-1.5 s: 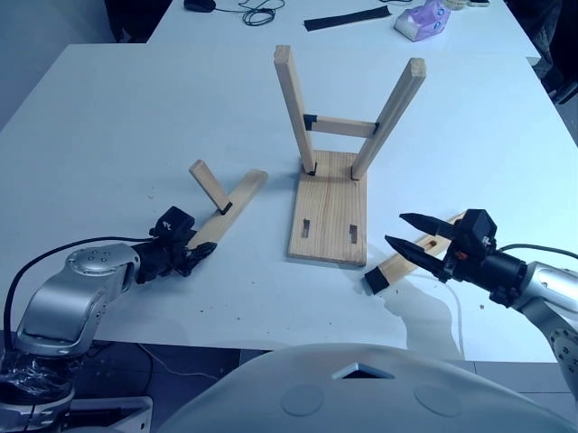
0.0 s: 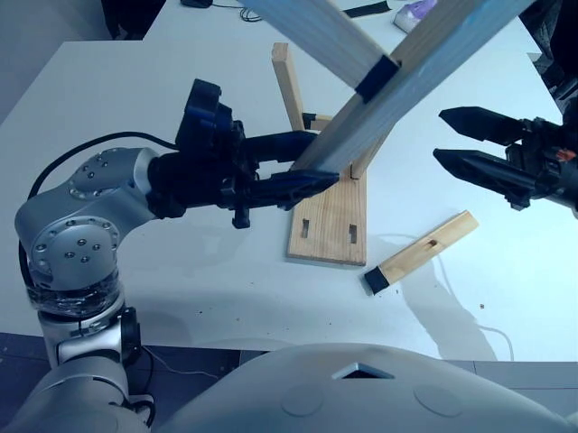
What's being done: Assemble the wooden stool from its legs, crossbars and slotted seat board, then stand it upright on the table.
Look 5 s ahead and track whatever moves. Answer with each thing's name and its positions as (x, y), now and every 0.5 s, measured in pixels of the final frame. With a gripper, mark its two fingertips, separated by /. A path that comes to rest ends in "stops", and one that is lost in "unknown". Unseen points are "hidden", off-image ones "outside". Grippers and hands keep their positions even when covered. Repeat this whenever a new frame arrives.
wooden leg with attached crossbar: (379, 77) (384, 117) (388, 157) (391, 161) (393, 166) (391, 168) (386, 172) (396, 196) (398, 195) stops
left gripper: (321, 136)/(340, 177) (319, 164)/(335, 204) (317, 191)/(329, 231) (321, 196)/(332, 235) (325, 200)/(335, 239) (325, 201)/(333, 240) (317, 203)/(322, 241) (307, 221)/(312, 259) (307, 222)/(313, 260) (308, 219)/(316, 256) (307, 217)/(316, 253)
right gripper: (439, 114)/(433, 152) (426, 122)/(430, 168) (413, 130)/(428, 184) (408, 138)/(422, 185) (403, 145)/(416, 186) (399, 151)/(408, 186) (396, 158)/(400, 190) (397, 180)/(398, 210) (400, 180)/(402, 210) (404, 182)/(406, 212) (403, 184)/(406, 214)

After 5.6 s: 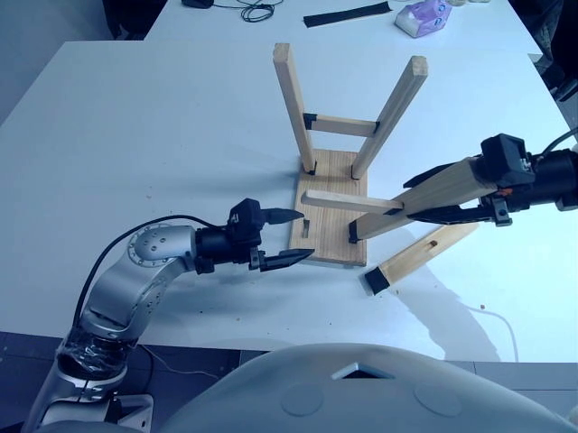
wooden leg with attached crossbar: (401, 200) (399, 200) (400, 199) (399, 198) (396, 199) (394, 199) (396, 196) (401, 189) (405, 183) (407, 191) (404, 195)
left gripper: (305, 215)/(315, 251) (303, 213)/(315, 248) (301, 211)/(314, 245) (300, 209)/(313, 242) (299, 207)/(313, 240) (297, 206)/(312, 238) (294, 207)/(309, 237) (291, 203)/(307, 234) (293, 200)/(308, 231) stops
right gripper: (403, 186)/(406, 216) (401, 186)/(404, 216) (402, 184)/(405, 214) (400, 183)/(403, 213) (396, 184)/(398, 214) (393, 184)/(395, 214) (396, 181)/(397, 211) (404, 175)/(402, 205) (408, 169)/(406, 199) (409, 177)/(409, 207) (405, 181)/(406, 211)

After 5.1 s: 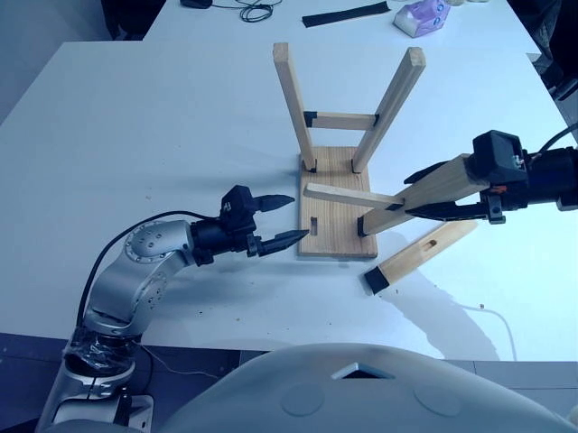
wooden stool seat with two legs and crossbar: (342, 164) (342, 164) (338, 166) (329, 167) (328, 167) (329, 163) stops
wooden leg with attached crossbar: (404, 196) (397, 196) (389, 200) (377, 200) (377, 198) (381, 197) (386, 195) (387, 195) (387, 195) (384, 196) (381, 197)
left gripper: (295, 199)/(310, 231) (296, 199)/(311, 231) (295, 201)/(310, 232) (293, 203)/(310, 234) (293, 204)/(307, 235) (293, 204)/(307, 235) (295, 217)/(306, 251) (294, 220)/(303, 255) (293, 220)/(301, 255) (294, 221)/(301, 257) (296, 223)/(304, 259)
right gripper: (404, 181)/(405, 211) (396, 181)/(397, 210) (387, 186)/(389, 214) (372, 183)/(374, 215) (371, 176)/(368, 213) (383, 134)/(380, 185) (451, 136)/(452, 189) (439, 179)/(439, 228) (404, 228)/(402, 273) (377, 252)/(373, 296) (387, 267)/(386, 311)

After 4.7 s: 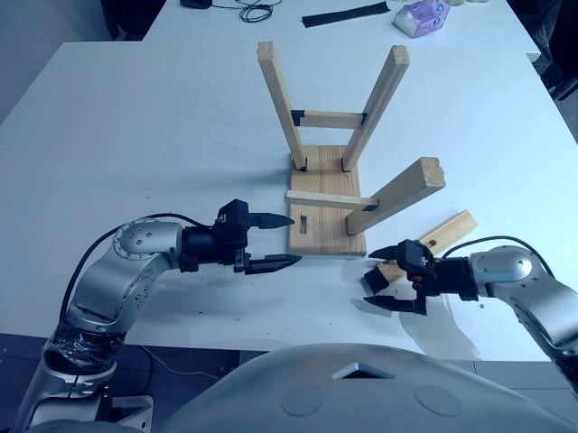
slotted wooden leg with black tip: (422, 252) (432, 253) (438, 253) (438, 253) (438, 253) (436, 247) (433, 241) (438, 170) (446, 83) (442, 18) (392, 40)
left gripper: (295, 222)/(303, 258) (296, 224)/(304, 260) (296, 225)/(305, 260) (283, 226)/(296, 259) (280, 226)/(294, 258) (268, 212)/(284, 241) (256, 197)/(273, 224) (273, 134)/(293, 155) (297, 60)/(322, 73) (323, 0)/(350, 11) (359, 0)/(382, 31)
right gripper: (368, 255)/(363, 299) (399, 274)/(402, 319) (419, 250)/(417, 299) (447, 246)/(419, 280) (462, 253)/(430, 279) (459, 250)/(431, 269) (455, 247)/(432, 259) (458, 179)/(438, 197) (462, 95)/(445, 121) (459, 32)/(445, 67) (426, 57)/(414, 99)

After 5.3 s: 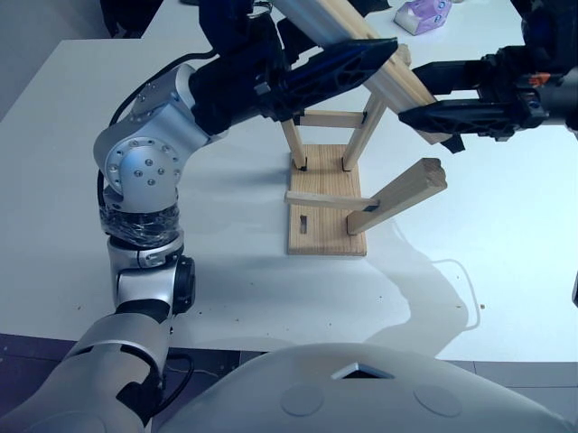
slotted wooden leg with black tip: (366, 52) (359, 52) (359, 47) (359, 43) (356, 45) (349, 53) (341, 50) (326, 38) (282, 38) (219, 136) (228, 177)
left gripper: (377, 0)/(398, 41) (380, 0)/(398, 40) (378, 0)/(395, 33) (376, 0)/(392, 27) (372, 8)/(385, 35) (369, 21)/(379, 51) (353, 16)/(365, 40) (322, 0)/(337, 11) (268, 14)/(283, 18) (242, 119)/(248, 148) (254, 162)/(259, 195)
right gripper: (408, 70)/(397, 115) (405, 73)/(395, 119) (404, 67)/(392, 114) (402, 61)/(389, 109) (400, 63)/(388, 112) (396, 71)/(388, 120) (397, 79)/(393, 133) (411, 87)/(409, 146) (462, 99)/(458, 137) (476, 155)/(465, 187) (465, 171)/(454, 203)

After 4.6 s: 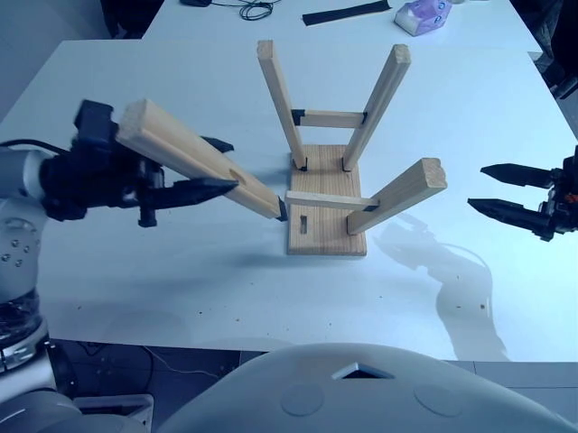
wooden leg with attached crossbar: (381, 197) (381, 197) (381, 197) (380, 197) (375, 197) (378, 197) (381, 194) (381, 193) (381, 186) (378, 183) (373, 182)
slotted wooden leg with black tip: (202, 162) (237, 182) (254, 191) (253, 198) (250, 192) (257, 193) (262, 189) (264, 183) (266, 175) (264, 178) (260, 178)
left gripper: (235, 147)/(239, 183) (261, 168)/(266, 200) (274, 177)/(280, 207) (274, 184)/(279, 214) (270, 179)/(274, 209) (280, 181)/(282, 211) (285, 178)/(285, 207) (286, 172)/(285, 201) (289, 164)/(288, 192) (286, 167)/(285, 196) (281, 167)/(281, 195)
right gripper: (480, 170)/(467, 200) (460, 172)/(449, 204) (450, 172)/(440, 206) (445, 174)/(435, 208) (443, 176)/(433, 211) (443, 177)/(431, 212) (440, 180)/(426, 217) (433, 185)/(418, 220) (420, 187)/(410, 224) stops

